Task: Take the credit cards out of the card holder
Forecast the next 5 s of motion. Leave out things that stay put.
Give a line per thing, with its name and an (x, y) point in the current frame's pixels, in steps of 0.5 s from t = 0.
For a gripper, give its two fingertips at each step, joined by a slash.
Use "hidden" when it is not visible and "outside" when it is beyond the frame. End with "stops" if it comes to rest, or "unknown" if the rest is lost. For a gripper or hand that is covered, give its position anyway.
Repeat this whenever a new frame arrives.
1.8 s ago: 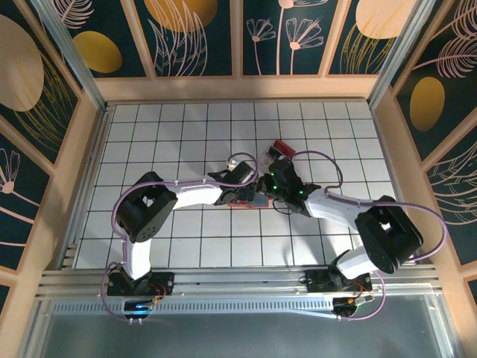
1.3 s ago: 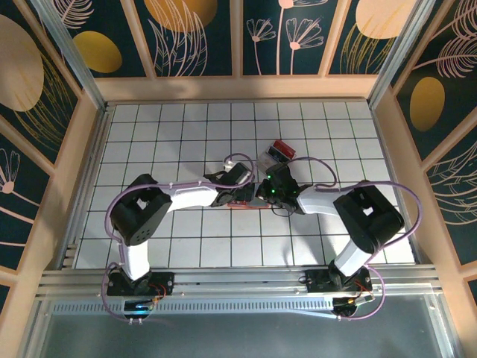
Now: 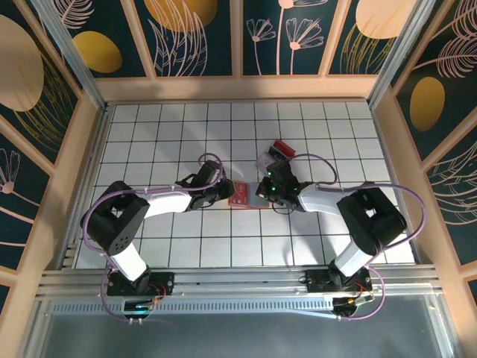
robot's left gripper: (227, 189)/(231, 188) (228, 189)/(232, 188) (228, 189)/(232, 188) (228, 190)/(232, 188) (227, 191)/(231, 190) (226, 193)/(230, 192) (225, 192)/(229, 191) (214, 192)/(229, 188) (206, 192)/(223, 188) stops
robot's right gripper: (260, 190)/(260, 190) (252, 183)/(252, 183) (244, 190)/(247, 191) (243, 192)/(249, 194) (241, 193)/(247, 195) (240, 192)/(244, 194) (238, 192)/(242, 194) (238, 192)/(241, 193) stops

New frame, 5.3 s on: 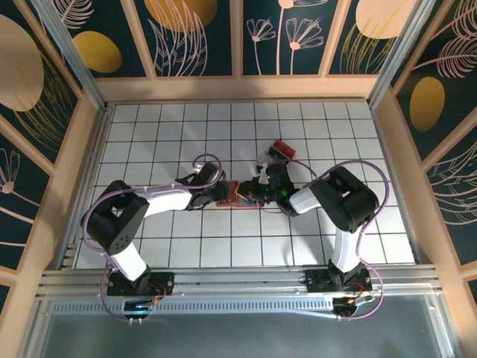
red credit card: (230, 192) (233, 193) (235, 194) (236, 194) (238, 194) (239, 194) (238, 193) (240, 191) (244, 189) (252, 175) (265, 149)
robot's left gripper: (206, 193)/(224, 190) (206, 193)/(223, 190) (205, 194)/(221, 191) (205, 194)/(221, 191) (207, 193)/(224, 190) (207, 193)/(225, 191) (206, 194)/(225, 192) (206, 194)/(224, 192) (206, 193)/(223, 191) (207, 188)/(224, 187) (210, 181)/(227, 181)
robot's right gripper: (236, 191)/(237, 191) (239, 191)/(240, 192) (241, 192)/(242, 193) (243, 193)/(243, 193) (245, 193)/(245, 193) (246, 194)/(246, 194) (243, 190)/(245, 192) (242, 188)/(242, 188) (249, 187)/(249, 187) (254, 175)/(254, 175) (268, 148)/(268, 148)

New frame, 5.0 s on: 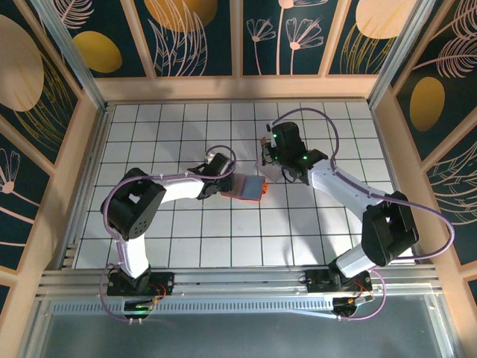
red credit card: (265, 149) (280, 145) (283, 145) stops
robot's left gripper: (210, 181)/(227, 181) (210, 180)/(227, 180) (210, 180)/(227, 180) (210, 180)/(227, 180) (210, 180)/(227, 180) (210, 180)/(227, 180) (210, 181)/(227, 181) (213, 185)/(229, 183) (217, 193)/(231, 189) (215, 185)/(226, 181) (222, 185)/(228, 183)
robot's right gripper: (267, 149)/(267, 149) (286, 137)/(286, 137) (284, 142)/(284, 142) (284, 144)/(284, 144) (284, 148)/(284, 148) (283, 152)/(287, 150) (286, 139)/(290, 138) (273, 159)/(277, 159) (261, 176)/(264, 176) (256, 181)/(259, 181) (254, 183)/(256, 183)

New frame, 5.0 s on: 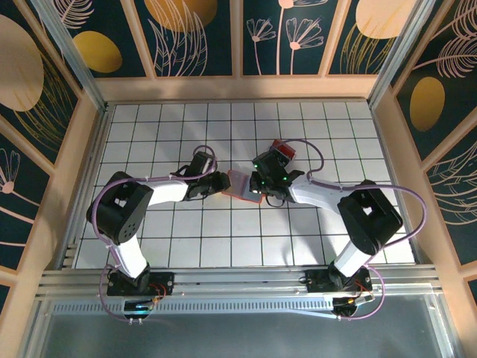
orange card holder: (244, 186) (247, 187) (247, 187) (247, 187) (247, 188) (246, 189) (247, 189) (246, 190) (245, 194) (244, 197) (241, 198)
robot's left gripper: (222, 185)/(228, 183) (226, 188)/(229, 187) (221, 191)/(226, 188) (202, 192)/(214, 186) (196, 191)/(210, 184) (193, 186)/(216, 179) (184, 184)/(207, 177) (182, 185)/(205, 177) (182, 185)/(206, 177) (182, 185)/(206, 178) (194, 193)/(219, 192)
robot's right gripper: (254, 183)/(256, 183) (253, 185)/(255, 185) (243, 186)/(248, 187) (230, 188)/(242, 186) (232, 191)/(244, 190) (237, 190)/(242, 190) (229, 191)/(241, 188) (231, 193)/(243, 190) (235, 192)/(239, 192) (233, 197)/(234, 197) (231, 198)/(231, 198)

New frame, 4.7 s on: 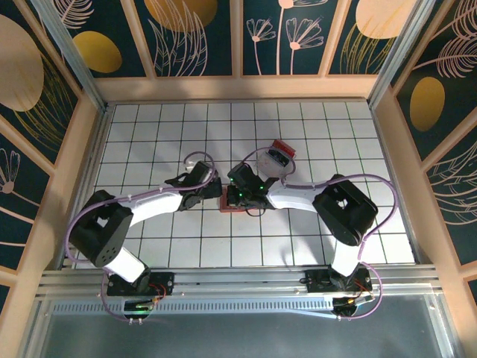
robot's left gripper: (189, 188)/(214, 185) (194, 195)/(219, 194) (194, 195)/(219, 194) (194, 195)/(219, 194) (194, 195)/(219, 194) (194, 195)/(219, 194) (195, 194)/(220, 194) (209, 188)/(233, 189) (213, 191)/(238, 192) (213, 191)/(238, 192) (210, 195)/(232, 193)
robot's right gripper: (231, 198)/(231, 198) (231, 198)/(232, 198) (238, 194)/(241, 194) (249, 196)/(255, 197) (259, 197)/(265, 197) (253, 181)/(255, 182) (244, 178)/(244, 178) (251, 179)/(251, 179) (256, 177)/(256, 177) (251, 188)/(251, 188) (254, 190)/(254, 191)

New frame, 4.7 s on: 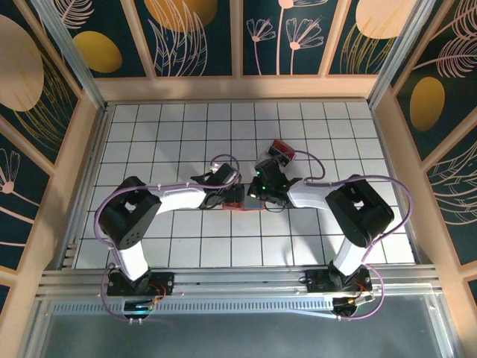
robot's left gripper: (213, 192)/(237, 192) (211, 198)/(228, 194) (225, 193)/(230, 191) (226, 193)/(230, 191) (225, 193)/(229, 192) (215, 196)/(222, 194) stops
robot's right gripper: (253, 190)/(253, 190) (254, 191)/(254, 191) (252, 189)/(252, 189) (241, 184)/(242, 184) (238, 193)/(239, 193) (240, 197)/(242, 198) (240, 196)/(243, 197) (241, 197)/(245, 198) (237, 197)/(241, 198) stops

